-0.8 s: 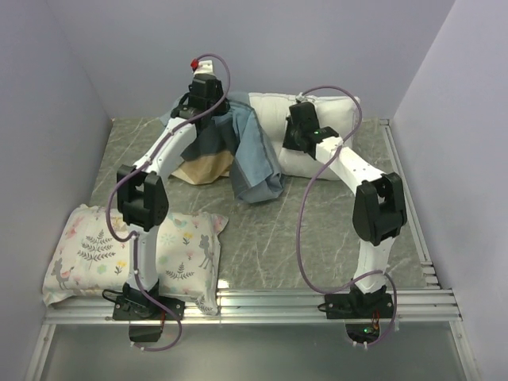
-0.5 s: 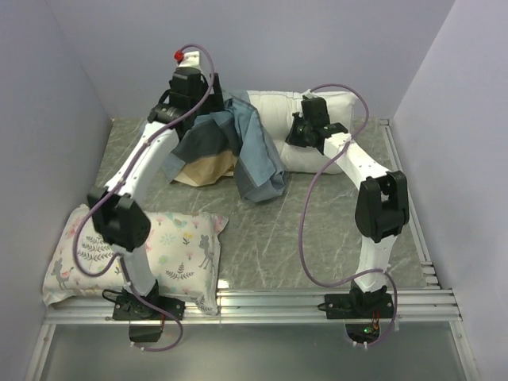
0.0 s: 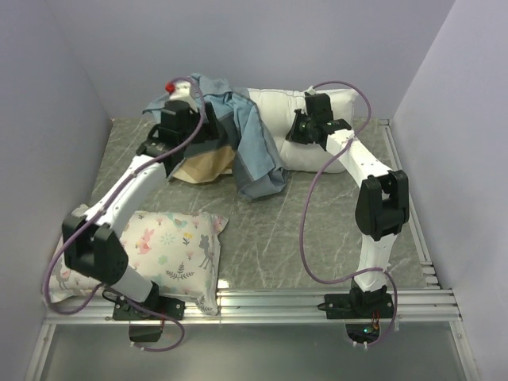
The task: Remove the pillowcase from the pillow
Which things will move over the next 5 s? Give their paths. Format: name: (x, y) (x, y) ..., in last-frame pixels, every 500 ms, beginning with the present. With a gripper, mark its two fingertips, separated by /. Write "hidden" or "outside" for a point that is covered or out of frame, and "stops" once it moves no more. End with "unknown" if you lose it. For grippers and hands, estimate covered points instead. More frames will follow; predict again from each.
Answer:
blue and tan pillowcase: (221, 135) (221, 131) (225, 136) (223, 144) (219, 145) (209, 148) (206, 146) (207, 146) (211, 149) (206, 164) (189, 157)
white pillow: (276, 130) (278, 130) (287, 134) (290, 141) (290, 149) (281, 158) (276, 165) (276, 165) (281, 162) (295, 151) (326, 152)
robot's left gripper: (195, 129)/(220, 126) (216, 148)/(216, 148) (148, 134)/(148, 134) (123, 126)/(123, 126) (154, 115)/(175, 104) (209, 112)/(233, 108) (212, 104)/(235, 100) (221, 96)/(225, 95) (199, 96)/(199, 96) (169, 103)/(169, 103) (122, 103)/(122, 103)
robot's right gripper: (287, 139)/(287, 139) (290, 140)/(290, 140) (314, 133)/(314, 133) (325, 133)/(325, 133) (321, 139)/(321, 139) (291, 154)/(291, 154) (281, 166)/(281, 166) (282, 166)/(282, 166) (297, 158)/(298, 158) (322, 146)/(322, 146) (342, 138)/(342, 138)

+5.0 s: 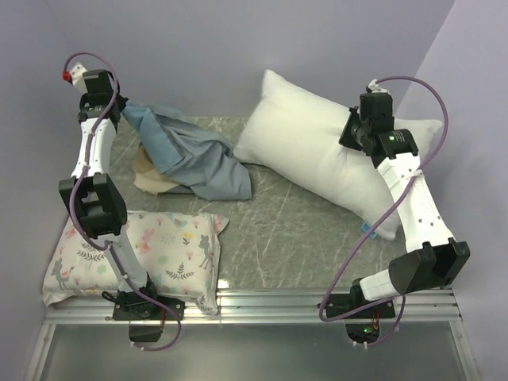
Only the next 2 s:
white pillow: (328, 152) (324, 161) (321, 165) stops
robot's left gripper: (120, 102)/(120, 102) (117, 92)/(117, 92) (167, 150)/(181, 138) (173, 134)/(199, 125) (169, 164)/(196, 158)
robot's right gripper: (343, 137)/(343, 137) (338, 135)/(339, 135) (332, 136)/(344, 141) (320, 128)/(344, 138) (302, 160)/(328, 166)

